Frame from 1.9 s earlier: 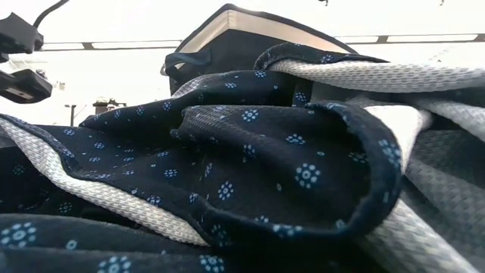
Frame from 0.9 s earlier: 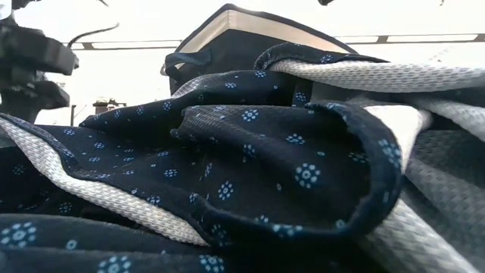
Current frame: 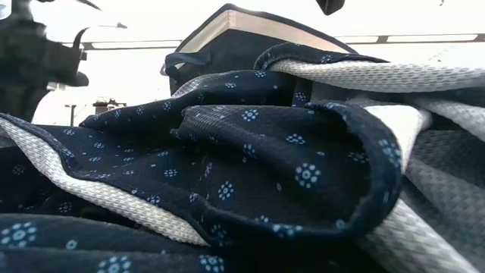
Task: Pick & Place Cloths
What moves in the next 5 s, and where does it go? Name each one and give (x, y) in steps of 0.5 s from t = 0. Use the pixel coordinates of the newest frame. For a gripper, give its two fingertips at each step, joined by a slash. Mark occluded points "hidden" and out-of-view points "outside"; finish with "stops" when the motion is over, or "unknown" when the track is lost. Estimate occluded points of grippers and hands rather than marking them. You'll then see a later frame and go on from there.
plain dark garment: hidden (89, 106) (121, 91) (117, 83) (127, 79) (151, 85) (150, 92) (144, 88) (141, 90) (139, 94) (137, 97)
left gripper: (20, 135)/(14, 135) (86, 57)/(80, 58) (121, 14)/(115, 15) (120, 2)/(114, 3) outside (154, 31)/(149, 32) (156, 49)/(152, 50) (152, 35)/(147, 35) (148, 40)/(143, 41) (143, 50)/(139, 51) (139, 61)/(135, 61)

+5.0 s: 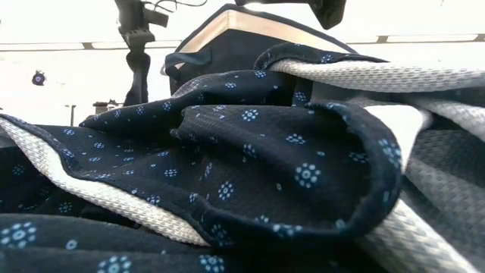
left gripper: (139, 61)/(135, 61) (143, 71)/(139, 72) (142, 77)/(139, 77) outside outside outside outside outside outside outside outside

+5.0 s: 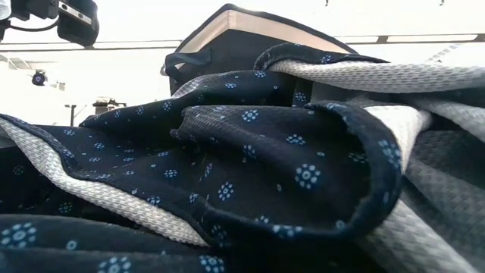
black pants with tag: hidden hidden hidden hidden (354, 17) (235, 8) (220, 10) (210, 5) (187, 10) (161, 17) (133, 29)

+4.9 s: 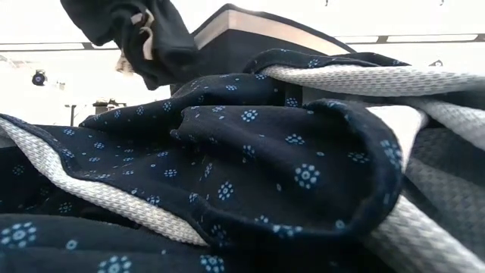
black pants with tag: (135, 27) (124, 34) (132, 60) (137, 85) (135, 105) hidden hidden hidden hidden hidden hidden
left gripper: outside (136, 9)/(132, 14) (149, 43)/(144, 48) (155, 75)/(151, 79) (157, 99)/(153, 102) (157, 83)/(145, 83) (160, 45)/(157, 57) (138, 0)/(127, 27) outside outside outside

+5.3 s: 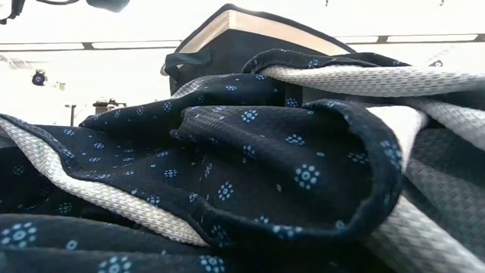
maroon garment with tag: hidden hidden hidden hidden hidden (430, 27) (346, 11) (214, 2) (207, 3) (174, 2) (153, 7)

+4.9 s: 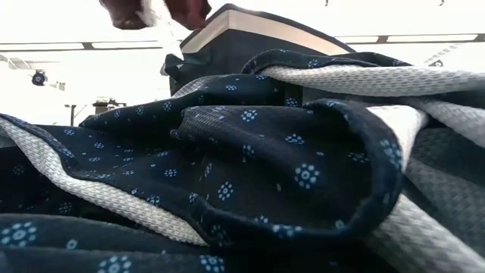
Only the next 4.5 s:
maroon garment with tag: (155, 3) (134, 21) (122, 40) (125, 73) (126, 96) (127, 104) (119, 112) (112, 117) (108, 120) (108, 120)
left gripper: outside outside (135, 23)/(131, 27) (142, 56)/(138, 60) (145, 85)/(141, 88) (147, 86)/(139, 86) (141, 87)/(130, 87) (150, 56)/(132, 62) (155, 16)/(136, 31) outside

